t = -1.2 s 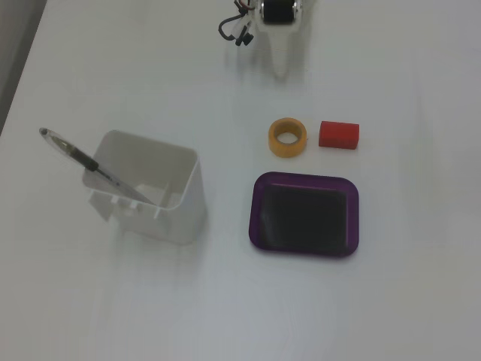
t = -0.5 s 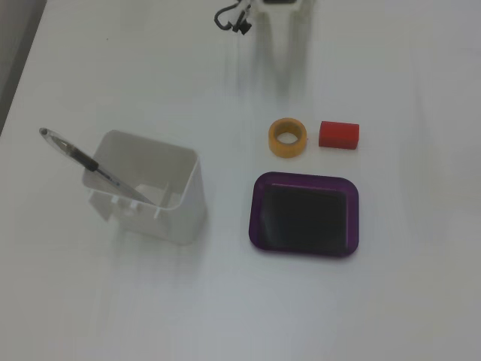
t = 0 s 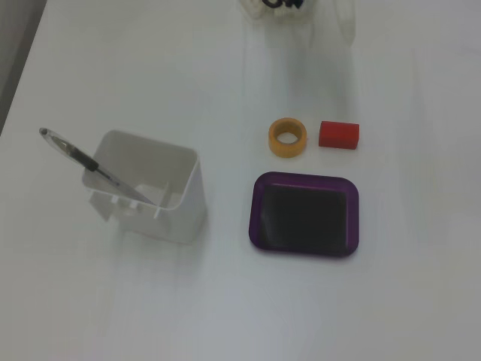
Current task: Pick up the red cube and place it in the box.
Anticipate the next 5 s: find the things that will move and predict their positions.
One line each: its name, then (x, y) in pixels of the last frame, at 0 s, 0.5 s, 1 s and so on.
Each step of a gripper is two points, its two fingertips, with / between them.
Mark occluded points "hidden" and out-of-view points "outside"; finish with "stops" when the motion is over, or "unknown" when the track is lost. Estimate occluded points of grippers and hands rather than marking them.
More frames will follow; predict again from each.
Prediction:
red cube: (339, 135) (339, 135) (339, 135) (339, 135) (364, 109) (353, 134) (307, 180) (278, 198) (282, 203) (281, 208) (281, 208)
gripper: (347, 47)/(349, 50) (353, 104)/(354, 126) (331, 119)/(328, 144) (334, 118)/(333, 136) (354, 119)/(354, 124) (321, 121)/(322, 123) (305, 189)/(306, 193) (278, 196)/(278, 200) (277, 195)/(277, 204) (306, 122)/(308, 134) outside

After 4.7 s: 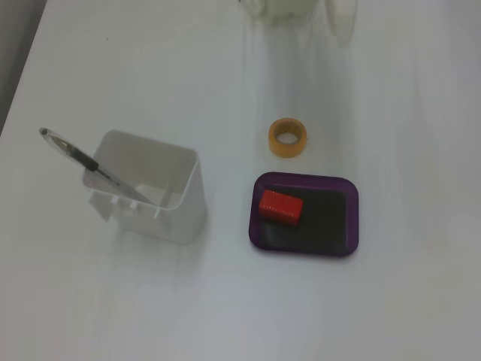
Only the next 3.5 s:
gripper: (332, 32)/(339, 36) (305, 4)/(309, 8) (298, 65)/(301, 69) (289, 76)/(289, 84) (285, 77)/(283, 84) (285, 77)/(284, 84) (285, 75)/(285, 76) (285, 75)/(285, 76)

